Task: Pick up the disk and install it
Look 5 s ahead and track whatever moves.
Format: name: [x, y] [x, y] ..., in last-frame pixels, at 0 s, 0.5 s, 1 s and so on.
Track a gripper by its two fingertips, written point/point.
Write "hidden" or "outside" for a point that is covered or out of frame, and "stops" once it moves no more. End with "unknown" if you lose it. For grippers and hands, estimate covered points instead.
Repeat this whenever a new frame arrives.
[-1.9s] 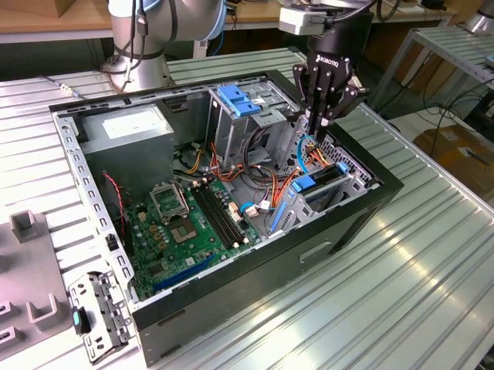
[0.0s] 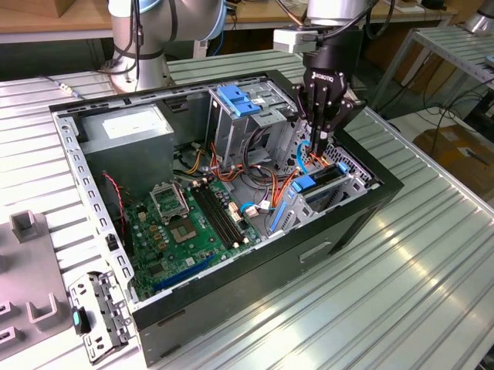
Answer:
gripper: [318, 148]/[320, 149] [317, 151]/[320, 152] [312, 154]/[315, 155] [308, 155]/[311, 157] [306, 155]/[308, 157] [305, 155]/[308, 156] [307, 152]/[309, 154] [302, 150]/[304, 152] [299, 147]/[302, 149] [306, 149]/[309, 151] [312, 155]/[314, 157]

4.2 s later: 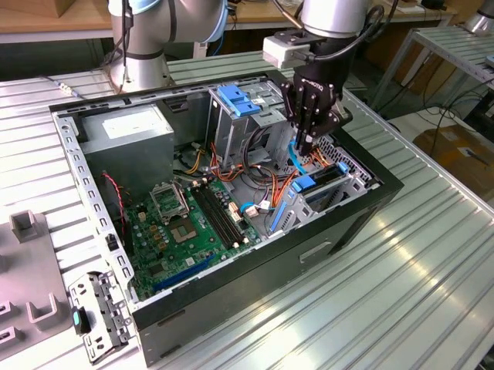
gripper: [303, 147]/[305, 149] [308, 151]/[311, 153] [314, 157]/[317, 159] [319, 161]/[322, 164] [320, 161]/[323, 164] stops

